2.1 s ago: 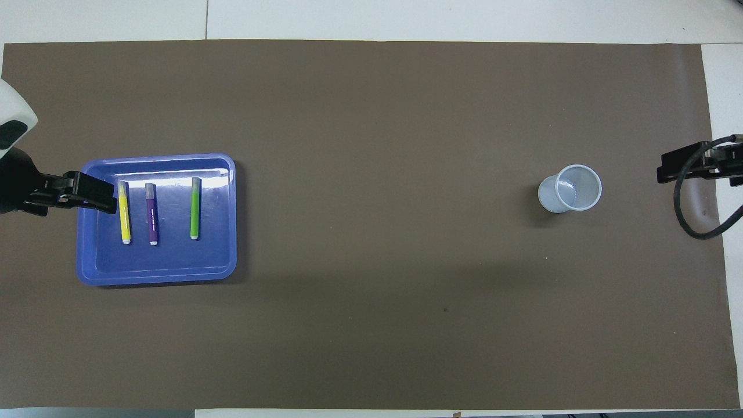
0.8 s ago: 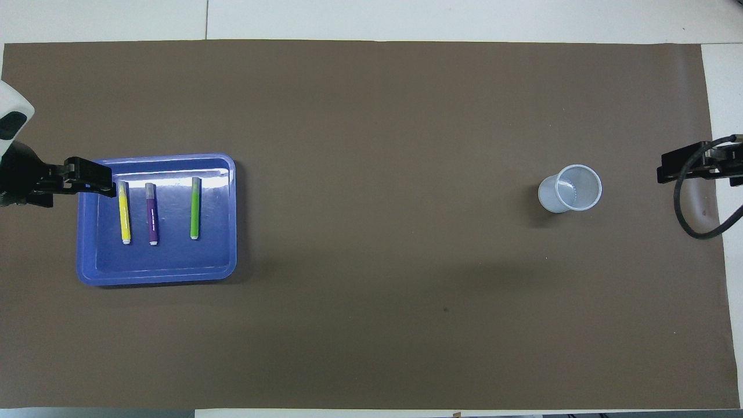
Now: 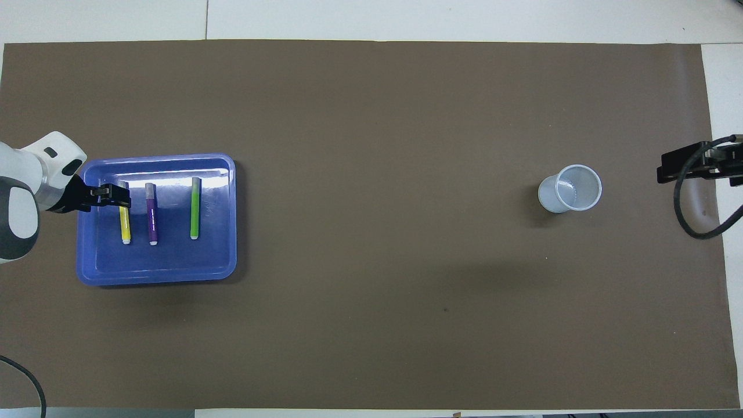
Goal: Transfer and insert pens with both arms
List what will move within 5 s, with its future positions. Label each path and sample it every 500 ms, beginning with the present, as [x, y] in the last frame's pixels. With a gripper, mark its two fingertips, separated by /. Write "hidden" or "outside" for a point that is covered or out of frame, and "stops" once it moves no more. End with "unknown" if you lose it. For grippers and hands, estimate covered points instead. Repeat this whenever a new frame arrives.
yellow pen: [124, 212] [124, 212] [124, 212] [124, 212] [122, 212] [119, 208] [124, 197] [200, 184] [271, 180] [341, 202] [370, 191]
robot's left gripper: [128, 202]/[89, 206] [135, 203]/[102, 207] [135, 204]/[108, 206] [133, 205]/[116, 207] [128, 205]/[121, 205] [117, 197]/[109, 198] [140, 184]/[132, 187] [195, 172]/[190, 181] [274, 173]/[271, 184] [337, 197]/[336, 208] [360, 187]/[362, 198]
robot's right gripper: [736, 176]/[666, 173] [736, 176]/[666, 173] [736, 176]/[666, 173] [736, 176]/[666, 173] [736, 176]/[666, 174] [735, 176]/[665, 174] [715, 172]/[646, 173] [640, 166]/[583, 152] [538, 170]/[490, 134] [462, 183]/[415, 142] [426, 198]/[377, 161]

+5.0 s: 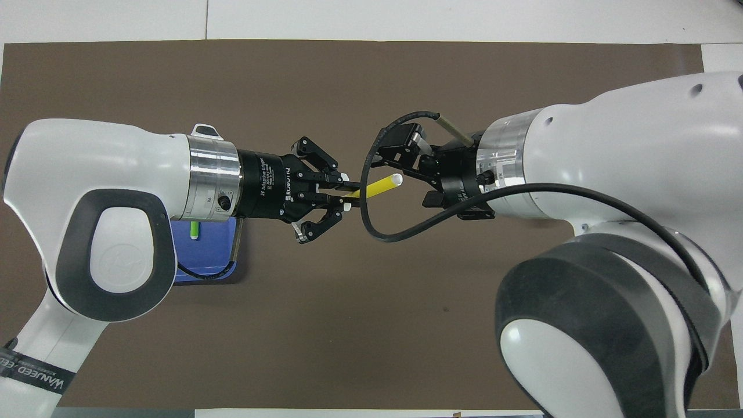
yellow pen: [370, 190] [369, 185] [371, 187] [390, 181] [468, 170] [573, 176] [593, 181] [586, 190] [577, 201] [574, 196] [569, 187]
robot's left gripper: [361, 187]/[362, 198] [360, 181]/[362, 192] [364, 183]/[366, 194] [358, 163]/[365, 197] [344, 146]/[357, 207] [303, 145]/[313, 204] [242, 159]/[237, 215] [181, 170]/[159, 219] [162, 185]/[127, 218] [158, 196]/[115, 207] [169, 208]/[128, 209]
robot's right gripper: [426, 198]/[377, 161] [417, 195]/[380, 168] [398, 178]/[389, 172] [407, 174]/[398, 168] [504, 154]/[495, 150] [614, 162]/[605, 162] [616, 169]/[607, 171] [601, 184]/[593, 185] [597, 190]/[587, 192] [616, 187]/[575, 195] [632, 170]/[585, 177]

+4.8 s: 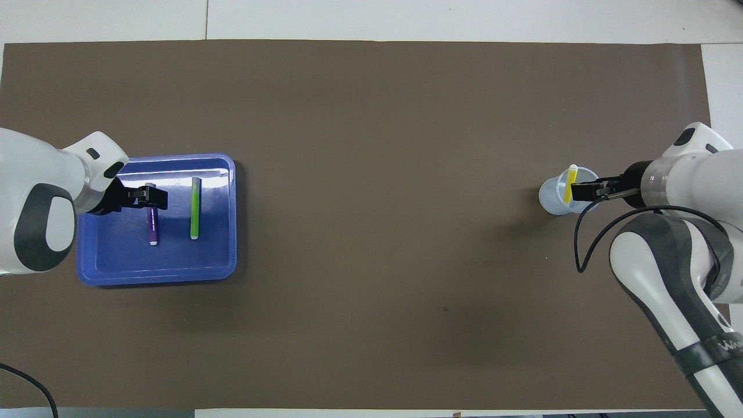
purple pen: [152, 214] [152, 214] [152, 214] [152, 214] [155, 214] [142, 204] [145, 190] [197, 175] [261, 172] [330, 192] [366, 202]
robot's left gripper: [163, 203]/[121, 206] [174, 215]/[134, 216] [176, 216]/[138, 217] [167, 213]/[146, 213] [160, 211]/[153, 211] [145, 206]/[138, 206] [149, 188]/[142, 192] [200, 166]/[196, 175] [277, 165]/[275, 176] [347, 198]/[347, 209] [370, 195]/[372, 206]
robot's right gripper: [623, 178]/[577, 187] [662, 161]/[607, 164] [660, 157]/[597, 158] [689, 156]/[623, 155] [703, 179]/[635, 177] [702, 180]/[634, 178] [686, 178]/[621, 175] [683, 173]/[618, 171] [623, 160]/[570, 152] [519, 163]/[468, 143] [451, 184]/[396, 165]

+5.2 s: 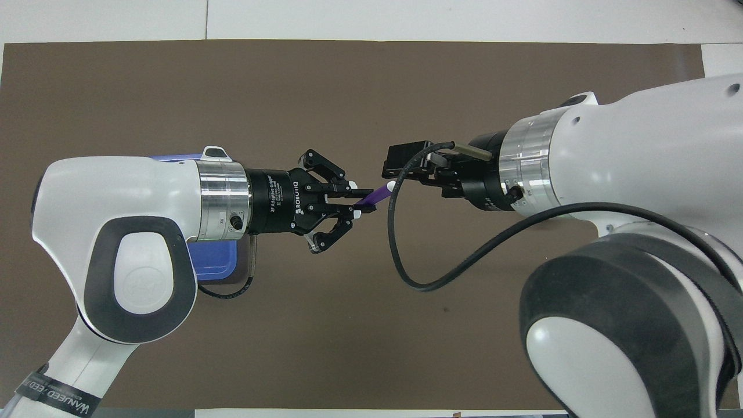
purple pen: [369, 200] [369, 196] [370, 196] [376, 193] [409, 182] [492, 175] [585, 180] [589, 186] [577, 185] [568, 181] [569, 181]
robot's left gripper: [370, 194]/[372, 204] [369, 189]/[371, 199] [369, 188]/[371, 199] [369, 186]/[371, 196] [348, 154]/[362, 209] [320, 147]/[334, 205] [279, 159]/[280, 215] [236, 185]/[208, 227] [199, 206]/[155, 216] [210, 213]/[169, 212] [211, 218]/[172, 214]
robot's right gripper: [444, 188]/[389, 171] [426, 187]/[373, 173] [400, 184]/[378, 179] [392, 178]/[382, 176] [434, 166]/[424, 164] [550, 153]/[540, 153] [604, 163]/[594, 165] [603, 166]/[594, 168] [589, 168]/[580, 170] [617, 149]/[574, 155] [675, 148]/[617, 153]

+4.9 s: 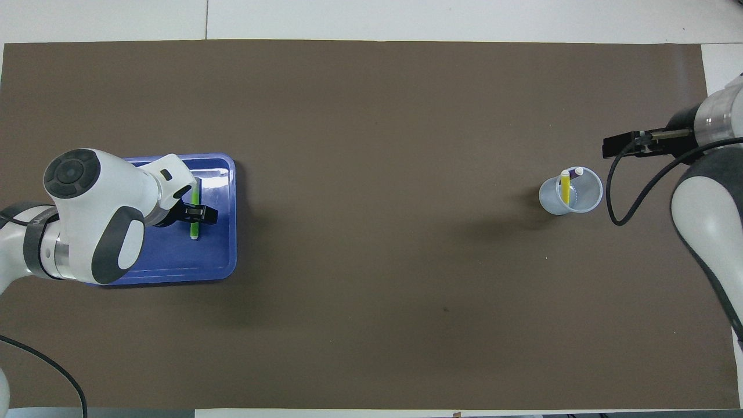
green pen: [195, 209] [195, 209] [195, 209] [193, 210] [176, 203] [202, 184] [269, 175] [353, 182] [416, 199] [441, 205] [442, 199]
robot's left gripper: [210, 218]/[172, 215] [215, 213]/[179, 208] [207, 206]/[187, 204] [197, 206]/[190, 205] [179, 197]/[171, 196] [198, 173]/[191, 179] [269, 166]/[265, 176] [356, 179]/[354, 190] [433, 203]/[434, 214] [435, 196]/[437, 207] [437, 193]/[439, 204]
robot's right gripper: [669, 146]/[612, 151] [693, 166]/[629, 171] [687, 176]/[619, 180] [697, 174]/[627, 178] [700, 175]/[630, 178] [699, 177]/[629, 179] [685, 182]/[618, 180] [658, 188]/[595, 178] [555, 180]/[502, 154] [497, 200]/[443, 178] [483, 192]/[449, 177]

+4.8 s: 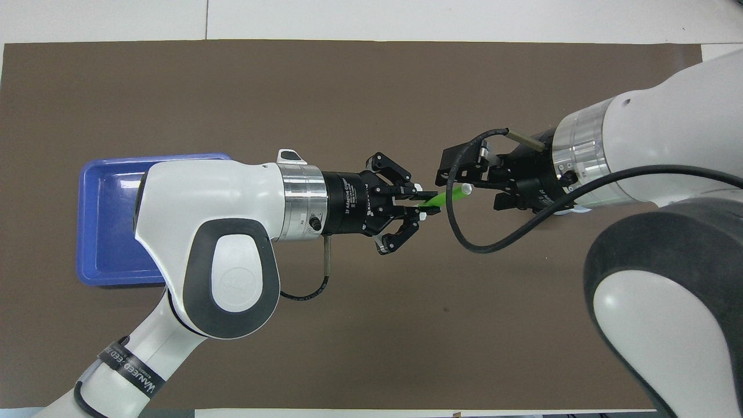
green pen: [441, 200] [443, 199] [443, 198] [442, 197] [532, 179] [585, 182] [604, 183] [600, 182] [590, 186] [578, 195] [571, 199]
robot's left gripper: [434, 192]/[436, 203] [438, 193]/[440, 204] [438, 189]/[441, 201] [430, 165]/[448, 225] [416, 162]/[434, 221] [365, 163]/[375, 218] [335, 178]/[326, 229] [292, 202]/[257, 235] [238, 180]/[189, 200] [227, 174]/[178, 194] [205, 173]/[153, 190]
robot's right gripper: [495, 198]/[444, 177] [467, 184]/[456, 180] [467, 181]/[457, 177] [485, 174]/[476, 170] [564, 161]/[553, 160] [619, 165]/[609, 166] [626, 168]/[616, 169] [613, 166]/[605, 168] [606, 170]/[591, 173] [639, 149]/[590, 159] [675, 141]/[619, 144]

